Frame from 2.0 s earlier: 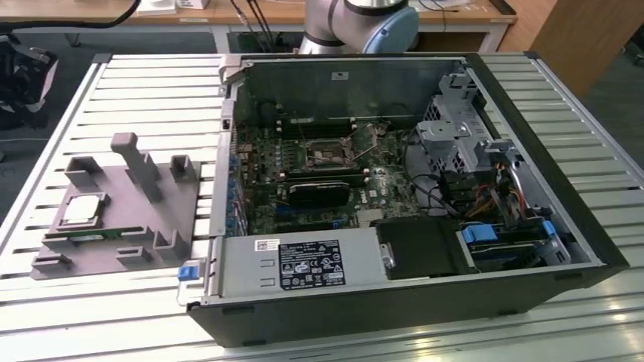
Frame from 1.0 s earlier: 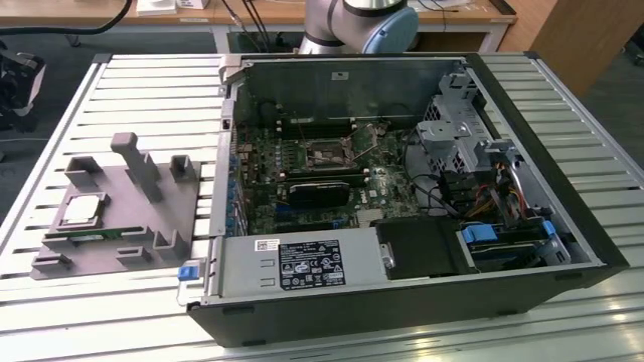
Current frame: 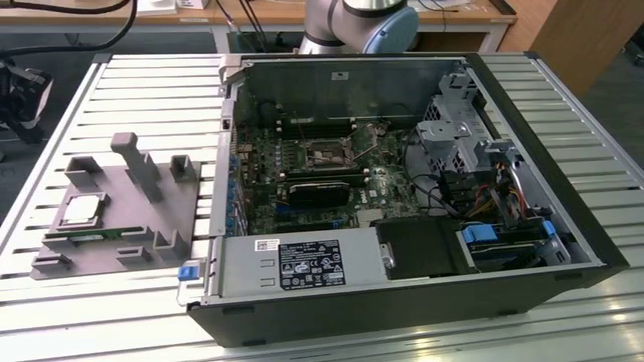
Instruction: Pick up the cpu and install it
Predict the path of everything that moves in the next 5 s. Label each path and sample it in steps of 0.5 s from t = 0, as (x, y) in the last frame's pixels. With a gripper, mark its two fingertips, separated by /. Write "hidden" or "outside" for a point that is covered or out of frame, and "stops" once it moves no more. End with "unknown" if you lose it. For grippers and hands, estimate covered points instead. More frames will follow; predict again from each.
gripper: (53, 169)/(53, 169) (54, 177)/(53, 177) (57, 185)/(50, 185) (65, 190)/(44, 192) (74, 196)/(36, 198) (81, 199)/(32, 203) (87, 197)/(36, 202) (91, 199)/(41, 204) (93, 202)/(45, 207) (97, 206)/(49, 211) (100, 209)/(53, 214)

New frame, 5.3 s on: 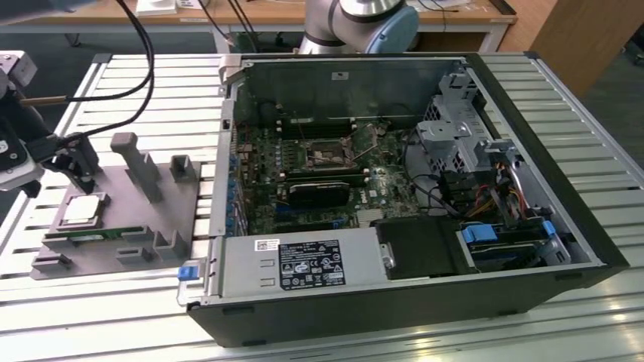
gripper: (102, 212)/(55, 217) (104, 215)/(58, 220) (107, 218)/(62, 222) (110, 221)/(65, 226) (112, 224)/(68, 229) (112, 226)/(69, 230) (112, 225)/(69, 229) (113, 226)/(71, 231) (114, 225)/(73, 230) (112, 226)/(75, 230) (111, 227)/(79, 231)

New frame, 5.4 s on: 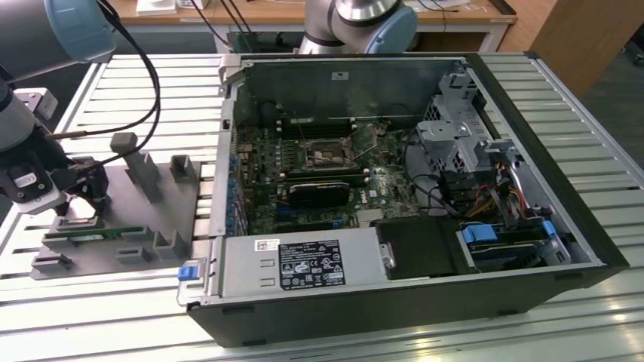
silver square CPU: (82, 209) (82, 209) (79, 206) (73, 201) (65, 194) (59, 188) (56, 184) (53, 181) (49, 177) (47, 173) (44, 170)
gripper: (111, 228)/(79, 232) (110, 228)/(81, 232) (109, 228)/(81, 231) (104, 222)/(75, 225) (98, 216)/(68, 219) (93, 211)/(63, 215) (91, 208)/(60, 212) (87, 204)/(55, 208) (85, 202)/(53, 205) (83, 200)/(51, 203) (81, 196)/(48, 200)

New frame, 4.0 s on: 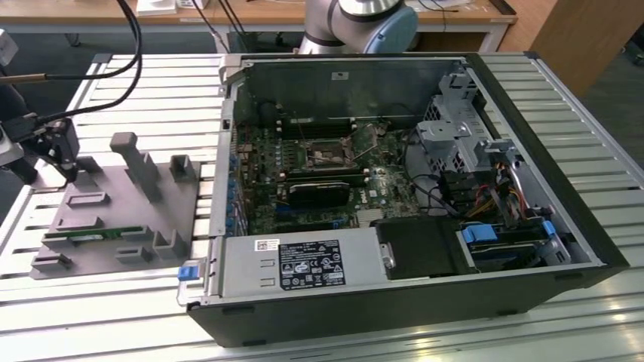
silver square CPU: (49, 177) (47, 173) (44, 170) (41, 167) (38, 164) (35, 160) (33, 157) (31, 155) (29, 153) (24, 146) (16, 136)
gripper: (85, 202)/(53, 205) (83, 200)/(51, 203) (81, 196)/(48, 200) (77, 192)/(44, 196) (76, 190)/(42, 193) (74, 187)/(40, 190) (72, 184)/(38, 187) (71, 182)/(36, 186) (70, 181)/(35, 184) (67, 176)/(32, 179) (59, 166)/(23, 169)

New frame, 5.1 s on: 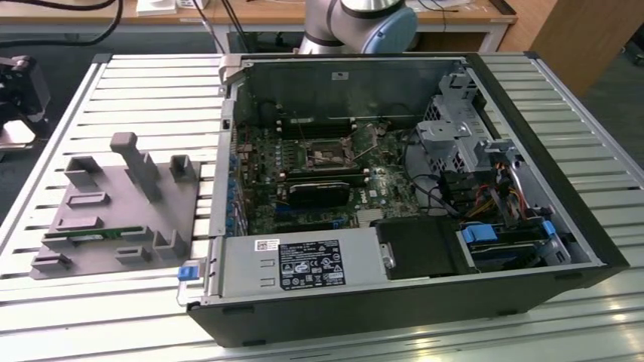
silver square CPU: (14, 134) hidden hidden hidden (0, 92) (18, 92) (37, 91) (57, 90) (79, 89) (100, 88) (120, 88)
gripper: (58, 164)/(21, 167) (48, 152)/(10, 156) (37, 140)/outside (28, 130)/outside (44, 128)/(3, 131) (63, 126)/(23, 130) (82, 125)/(42, 128) (99, 123)/(60, 126) (117, 122)/(78, 125) (136, 120)/(98, 123) (154, 119)/(116, 122)

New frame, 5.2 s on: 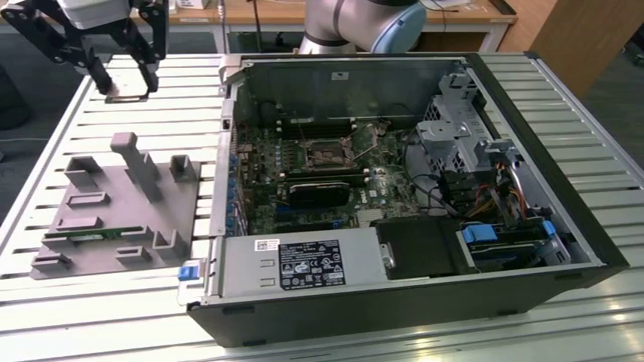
silver square CPU: (128, 87) (141, 87) (153, 87) (166, 87) (182, 87) (200, 86) (222, 85) (236, 85) (245, 85) (255, 85) (266, 86)
gripper: (161, 118)/(123, 122) (172, 118)/(135, 121) (182, 117)/(145, 120) (196, 116)/(159, 119) (210, 115)/(174, 118) (226, 114)/(190, 117) (244, 113)/(209, 115) (258, 112)/(222, 115) (268, 111)/(233, 114) (276, 111)/(241, 114) (287, 111)/(252, 114)

